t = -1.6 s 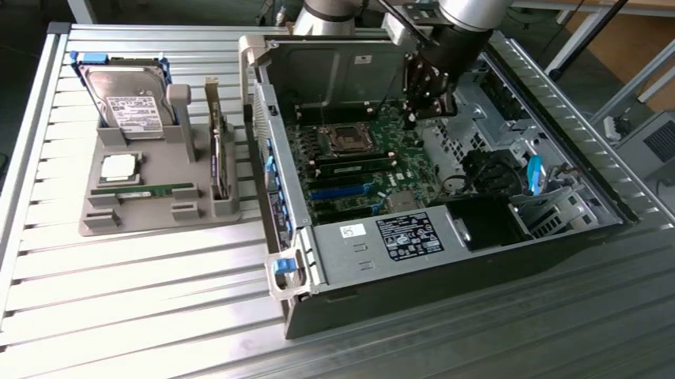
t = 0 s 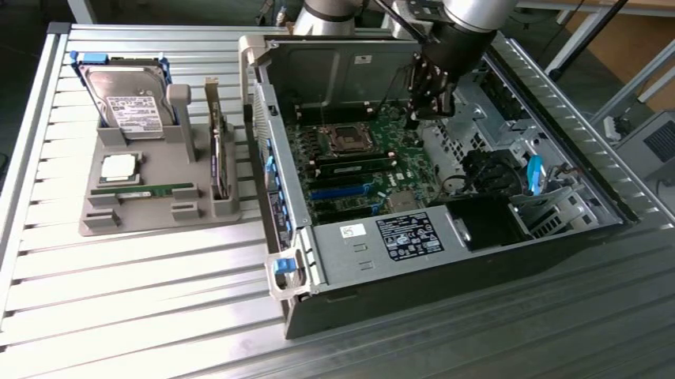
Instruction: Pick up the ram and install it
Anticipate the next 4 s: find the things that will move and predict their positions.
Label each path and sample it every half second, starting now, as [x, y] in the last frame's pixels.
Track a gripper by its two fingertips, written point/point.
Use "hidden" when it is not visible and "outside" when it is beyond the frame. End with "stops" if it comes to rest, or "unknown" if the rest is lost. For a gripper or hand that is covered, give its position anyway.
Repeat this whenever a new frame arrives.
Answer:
gripper: [411, 118]/[446, 114] [414, 119]/[436, 112] [417, 120]/[425, 109] [413, 120]/[422, 110] [410, 120]/[420, 112] [408, 119]/[419, 116] [405, 118]/[419, 120] [402, 117]/[419, 124] [401, 117]/[419, 126]

